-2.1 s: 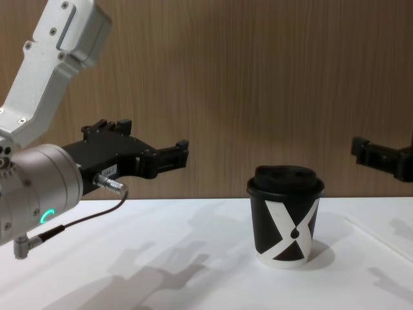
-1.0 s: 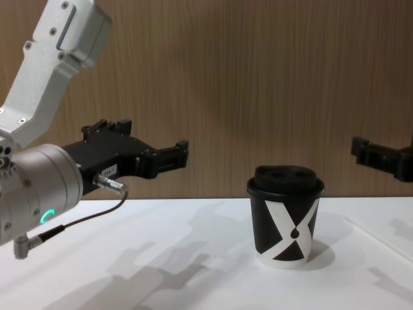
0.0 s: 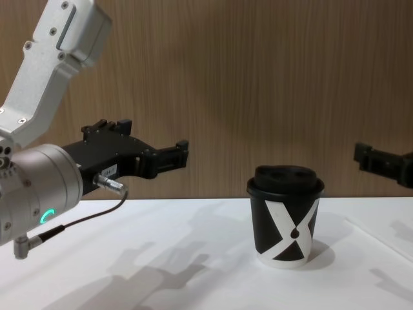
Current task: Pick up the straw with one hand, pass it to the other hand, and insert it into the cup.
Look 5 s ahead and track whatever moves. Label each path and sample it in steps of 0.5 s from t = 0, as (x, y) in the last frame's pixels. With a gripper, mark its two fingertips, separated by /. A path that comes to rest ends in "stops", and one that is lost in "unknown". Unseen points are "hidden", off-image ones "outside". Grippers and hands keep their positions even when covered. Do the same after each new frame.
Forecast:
right gripper: (359, 153)/(412, 142) (370, 172)/(412, 160) (377, 187)/(412, 175) (377, 204)/(412, 191) (378, 223)/(412, 210) (380, 235)/(412, 221) (382, 242)/(412, 228) (383, 251)/(412, 237) (383, 256)/(412, 241) (381, 263)/(412, 247) (383, 265)/(412, 252)

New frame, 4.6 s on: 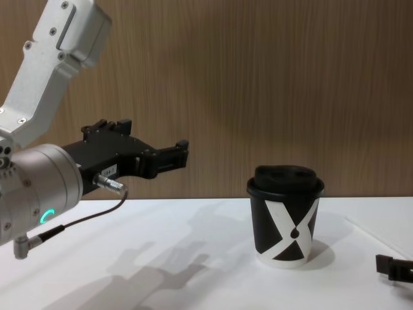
white straw: (388, 245) (386, 246) (384, 247) (379, 248) (363, 249) (369, 233) (384, 167) (398, 101) (407, 62) hidden hidden
left gripper: (184, 152)/(126, 129) (184, 152)/(126, 129) (184, 152)/(126, 129) (184, 152)/(126, 129) (184, 152)/(126, 129) (184, 152)/(126, 129) (184, 152)/(126, 129) (184, 152)/(126, 129) (184, 152)/(126, 129) (187, 151)/(129, 127) (204, 141)/(147, 121)
right gripper: (381, 264)/(412, 249) (384, 265)/(412, 253) (387, 266)/(411, 257) (392, 266)/(409, 261) (401, 264)/(405, 261) (404, 258)/(408, 256) outside outside outside outside outside

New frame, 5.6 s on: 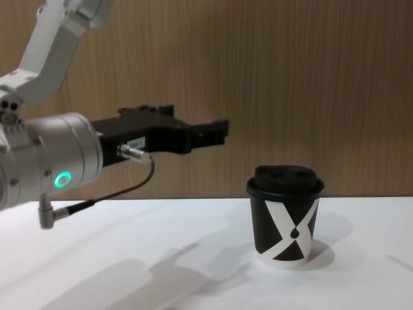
left gripper: (224, 130)/(168, 113) (276, 114)/(221, 105) (331, 67)/(274, 76) (365, 23)/(308, 45) (367, 0)/(318, 18) (377, 0)/(334, 6) (395, 0)/(354, 3) (412, 0)/(374, 0) (412, 0)/(380, 3) (412, 0)/(385, 3) (412, 0)/(393, 0)

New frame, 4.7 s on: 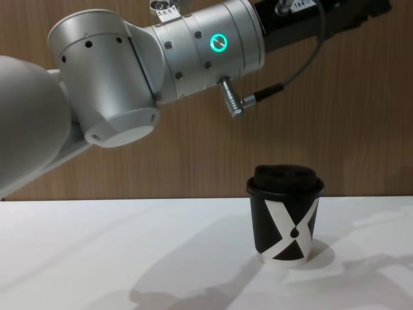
white straw: hidden hidden hidden hidden (407, 6) (407, 6) (393, 32) (362, 48) (347, 59) (337, 68) (328, 74)
left gripper: (412, 0)/(387, 2) (408, 0)/(395, 0) (402, 0)/(398, 0) (401, 0)/(397, 0) (399, 0)/(396, 0) (399, 0)/(396, 0) (388, 4)/(383, 5) (362, 21)/(356, 21) (351, 35)/(345, 34) (344, 47)/(338, 47) (336, 56)/(330, 55)

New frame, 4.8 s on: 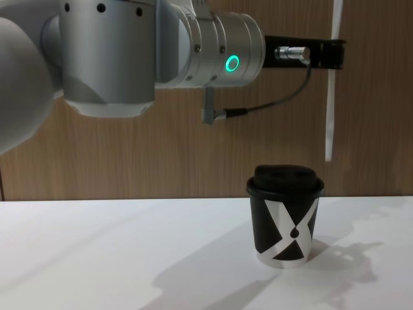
white straw: (332, 74) (322, 75) (312, 77) (313, 77) (317, 76) (315, 79) (311, 83) (311, 88) (311, 94) (312, 96) (308, 136)
left gripper: (340, 55)/(334, 54) (331, 58)/(324, 57) (321, 60)/(314, 60) (323, 62)/(315, 61) (326, 61)/(319, 60) (324, 63)/(317, 63) (321, 67)/(314, 66) (320, 73)/(313, 72) (321, 79)/(313, 77) (323, 80)/(311, 79) (334, 82)/(296, 79)

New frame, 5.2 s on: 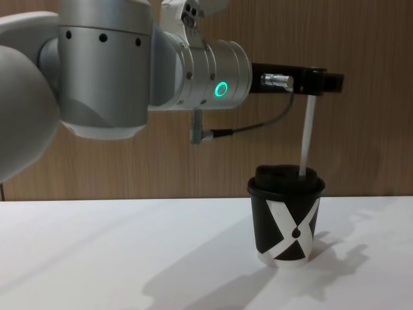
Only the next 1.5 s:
left gripper: (340, 83)/(287, 78) (336, 84)/(279, 79) (331, 85)/(271, 80) (319, 91)/(257, 85)

